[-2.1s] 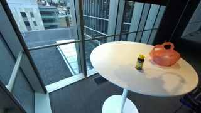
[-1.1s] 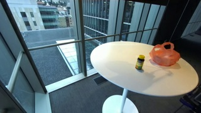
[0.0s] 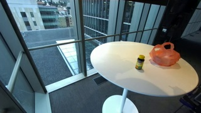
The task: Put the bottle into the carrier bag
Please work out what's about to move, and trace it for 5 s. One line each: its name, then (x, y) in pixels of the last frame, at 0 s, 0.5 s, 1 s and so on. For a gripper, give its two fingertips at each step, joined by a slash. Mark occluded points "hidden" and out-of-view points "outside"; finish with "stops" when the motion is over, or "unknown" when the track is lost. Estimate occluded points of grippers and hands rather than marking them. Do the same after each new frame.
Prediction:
dark bottle with yellow cap: (140, 62) (140, 62) (140, 62) (140, 62) (140, 62) (140, 62) (140, 62) (140, 62) (140, 62) (139, 60) (139, 53)
gripper: (170, 36)/(163, 37) (166, 40)/(159, 41) (166, 40)/(158, 41) (159, 40)/(151, 41) (150, 44)/(142, 44) (147, 49)/(138, 51) (147, 53)/(138, 55) (146, 55)/(138, 57) (145, 55)/(137, 58) (143, 57)/(139, 58) (143, 48)/(138, 49)

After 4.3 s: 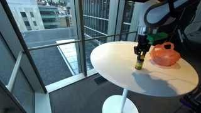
dark bottle with yellow cap: (140, 62) (139, 55) (140, 45) (144, 36) (150, 34) (154, 38) (158, 43) (160, 45) (162, 45) (165, 46) (168, 48)
gripper: (144, 57)/(139, 58) (143, 52)/(139, 53) (144, 39)/(139, 40) (149, 32)/(144, 32) (155, 30)/(150, 30) (160, 34)/(155, 33) (164, 40)/(158, 39) (166, 41)/(160, 41) (167, 41)/(162, 41) (171, 42)/(165, 42) (174, 43)/(168, 43)

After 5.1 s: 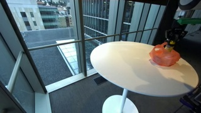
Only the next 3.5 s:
dark bottle with yellow cap: (169, 48) (169, 52) (169, 56) (167, 57) (165, 58) stops
gripper: (175, 44)/(169, 44) (174, 48)/(169, 48) (174, 51)/(168, 51) (174, 52)/(167, 52) (176, 50)/(164, 50) (175, 45)/(163, 45) (171, 39)/(161, 39) (171, 33)/(162, 33)

